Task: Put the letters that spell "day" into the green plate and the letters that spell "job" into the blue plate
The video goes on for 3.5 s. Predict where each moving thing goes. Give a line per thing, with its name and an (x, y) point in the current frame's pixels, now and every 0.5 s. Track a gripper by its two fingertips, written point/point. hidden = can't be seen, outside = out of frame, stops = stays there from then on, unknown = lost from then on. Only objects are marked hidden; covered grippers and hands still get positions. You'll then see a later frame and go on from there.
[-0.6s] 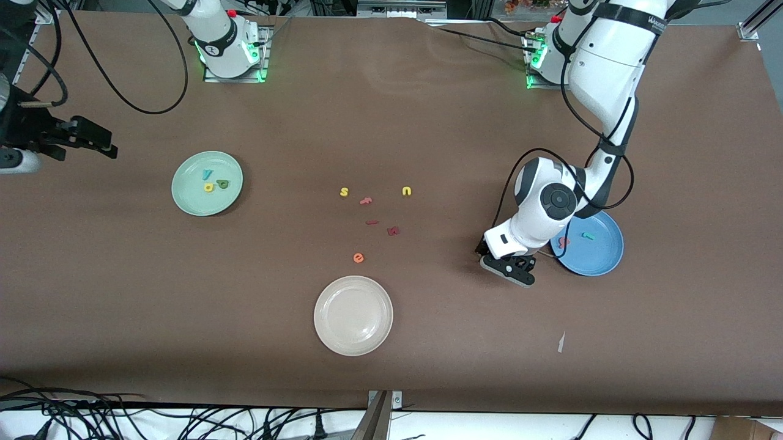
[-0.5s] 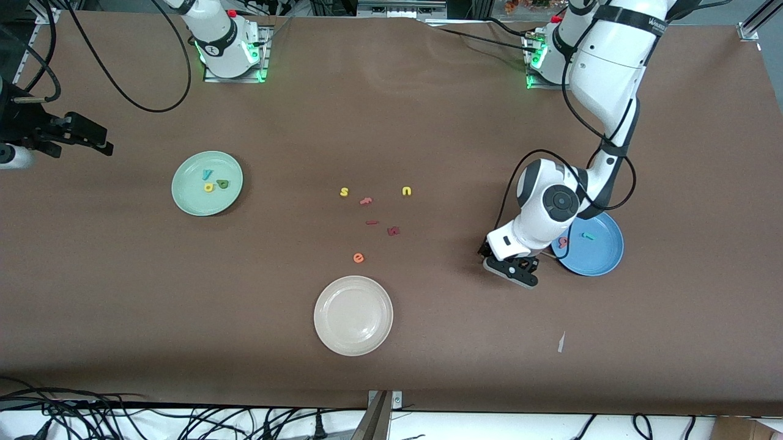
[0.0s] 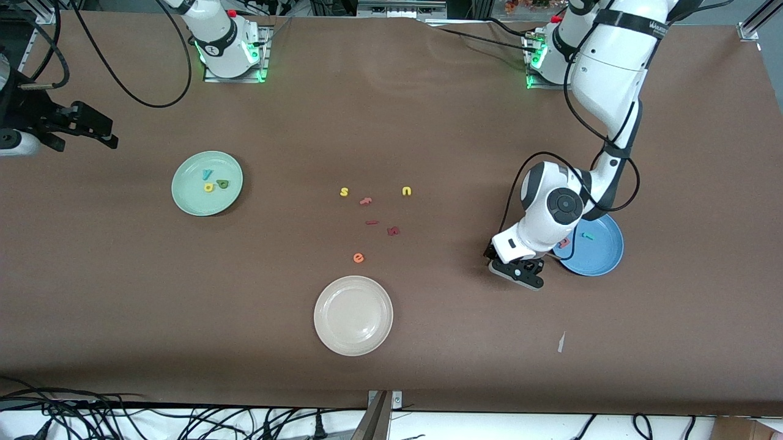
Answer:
robot's left gripper: (489, 262)/(514, 273) (491, 264)/(506, 271) (492, 266)/(501, 270) (533, 257)/(542, 260) (590, 230)/(600, 233) (585, 219)/(617, 228) (602, 194)/(640, 204) (646, 137)/(693, 150)
robot's right gripper: (66, 147)/(115, 145) (81, 156)/(130, 156) (56, 155)/(103, 157) (68, 153)/(116, 154) stops

